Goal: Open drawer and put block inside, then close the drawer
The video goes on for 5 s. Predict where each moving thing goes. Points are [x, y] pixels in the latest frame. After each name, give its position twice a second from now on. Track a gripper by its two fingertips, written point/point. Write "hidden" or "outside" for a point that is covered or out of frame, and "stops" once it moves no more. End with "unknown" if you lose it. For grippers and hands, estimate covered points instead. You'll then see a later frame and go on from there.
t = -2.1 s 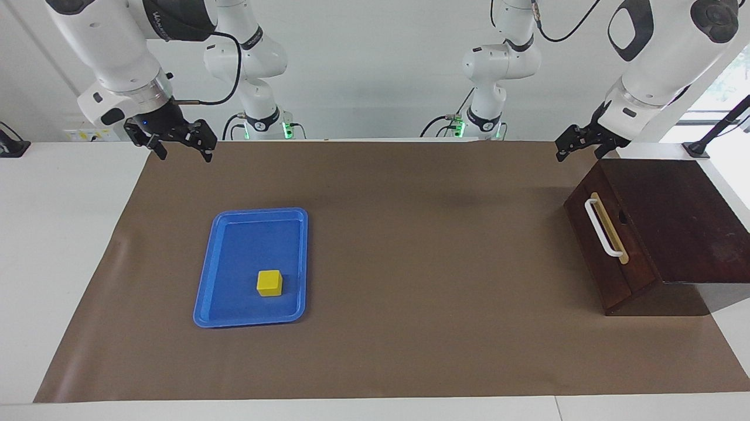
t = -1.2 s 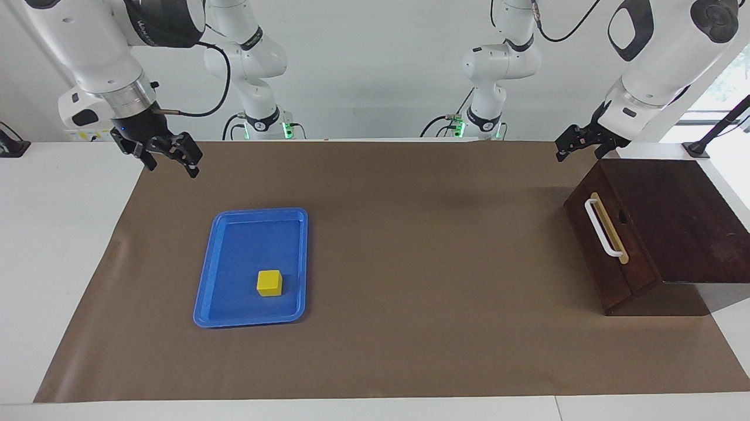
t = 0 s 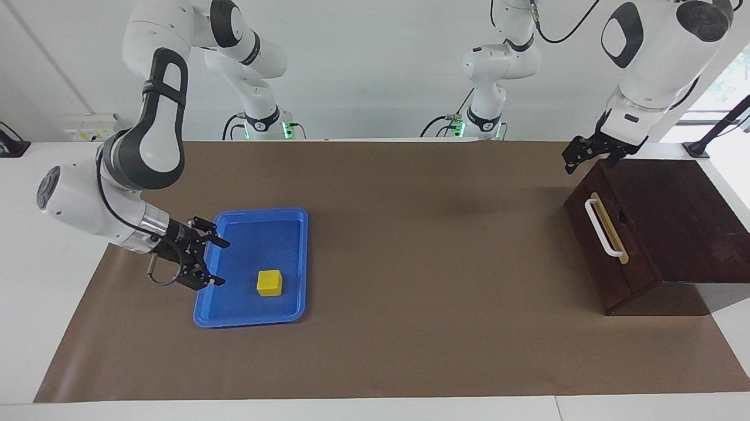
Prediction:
yellow block: [270, 283] [270, 283] [270, 283] [270, 283] [270, 283] [270, 283] [270, 283] [271, 283] [283, 281] [327, 272] [382, 258]
wooden drawer with white handle: [648, 234] [648, 234] [648, 234] [648, 234] [648, 234] [648, 234] [645, 234] [629, 234] [609, 234] [598, 234] [593, 234]
robot's left gripper: [571, 171]/[608, 165] [570, 213]/[612, 206] [568, 232]/[610, 229] [567, 242]/[607, 241] [564, 242]/[603, 241] [571, 241]/[610, 240] [571, 245]/[610, 243] [552, 249]/[590, 241] [526, 250]/[560, 241] [513, 250]/[547, 242] [512, 244]/[545, 234]
robot's right gripper: [227, 248]/[222, 281] [240, 251]/[236, 284] [248, 260]/[242, 293] [255, 267]/[248, 299] [261, 268]/[255, 300] [264, 271]/[257, 302] [266, 275]/[262, 298] [268, 278]/[266, 296] [268, 280]/[266, 298] [339, 263]/[340, 282] [380, 252]/[380, 272]

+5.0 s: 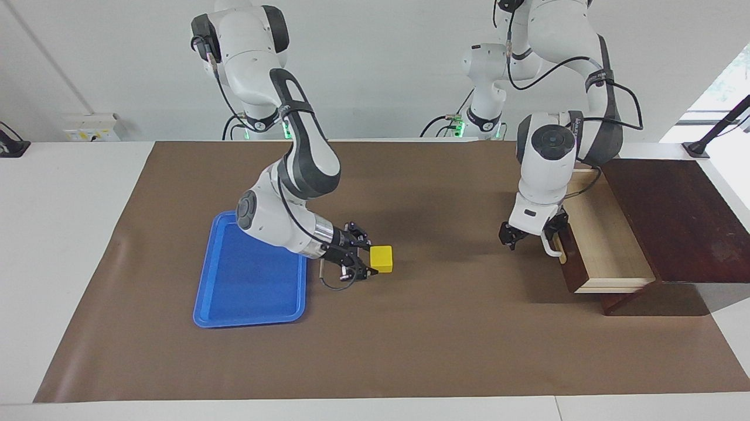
yellow block: [381, 258] [396, 255] [396, 255] [395, 256] [395, 257] [394, 258] [393, 260] [394, 259] [394, 258] [396, 258] [402, 256]
robot's left gripper: [512, 245]/[546, 235] [510, 243]/[532, 222] [492, 255]/[488, 223] [424, 276]/[416, 243] [410, 271]/[402, 240] [409, 272]/[401, 241] [403, 270]/[396, 242] [403, 268]/[398, 250] [403, 268]/[398, 250] [402, 268]/[398, 250] [443, 257]/[437, 238]
robot's right gripper: [379, 252]/[379, 272] [389, 250]/[389, 269] [389, 250]/[390, 269] [388, 252]/[389, 270] [388, 252]/[389, 271] [388, 252]/[388, 271] [387, 254]/[387, 272] [387, 253]/[388, 272] [387, 253]/[388, 272] [379, 250]/[378, 282] [326, 241]/[326, 274]

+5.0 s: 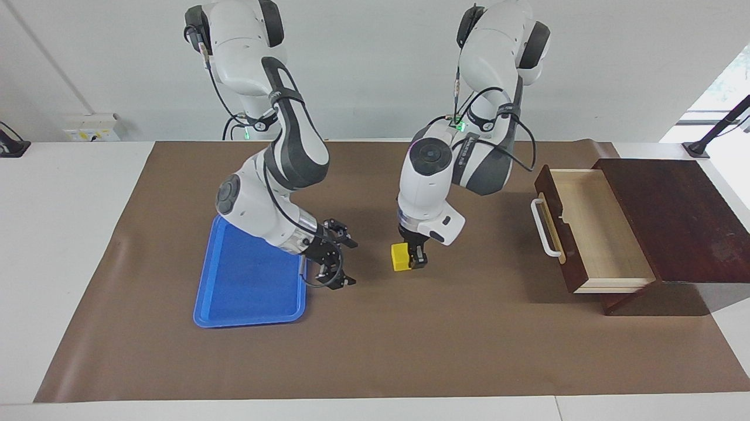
yellow block: [402, 256] [545, 219] [612, 222] [582, 219] [575, 215] [575, 215] [575, 215] [577, 216] hidden hidden hidden
wooden drawer with white handle: [593, 234] [593, 234] [593, 234] [593, 234] [593, 234] [593, 234] [593, 234] [593, 234] [605, 234] [638, 234] [646, 234]
robot's left gripper: [452, 253]/[446, 234] [558, 228]/[549, 207] [628, 230]/[616, 211] [592, 227]/[584, 209] [585, 225]/[579, 207] [595, 230]/[583, 201] [531, 241]/[526, 210] [562, 244]/[552, 214] [586, 242]/[572, 212] [616, 236]/[601, 207] [614, 233]/[602, 203]
robot's right gripper: [319, 239]/[321, 272] [226, 202]/[247, 224] [176, 156]/[215, 164] [176, 158]/[217, 159] [170, 161]/[211, 162] stops

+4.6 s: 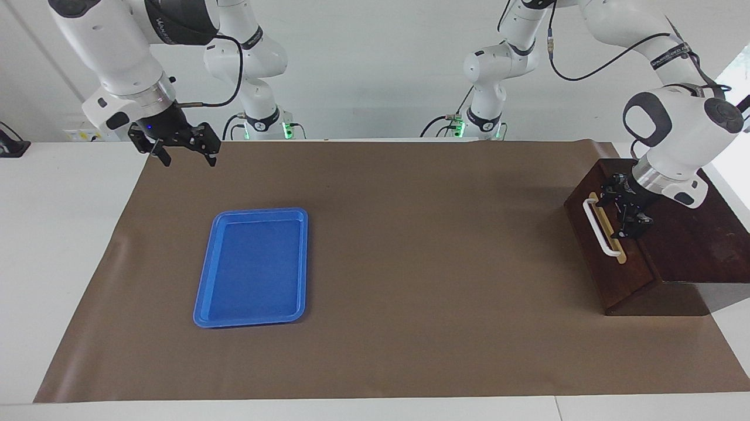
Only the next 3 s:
robot's left gripper: [616, 236]/[601, 207] [612, 230]/[602, 200] [573, 202]/[586, 178] [555, 184]/[586, 173] [559, 169]/[594, 164] [552, 163]/[590, 161] [553, 155]/[591, 154]

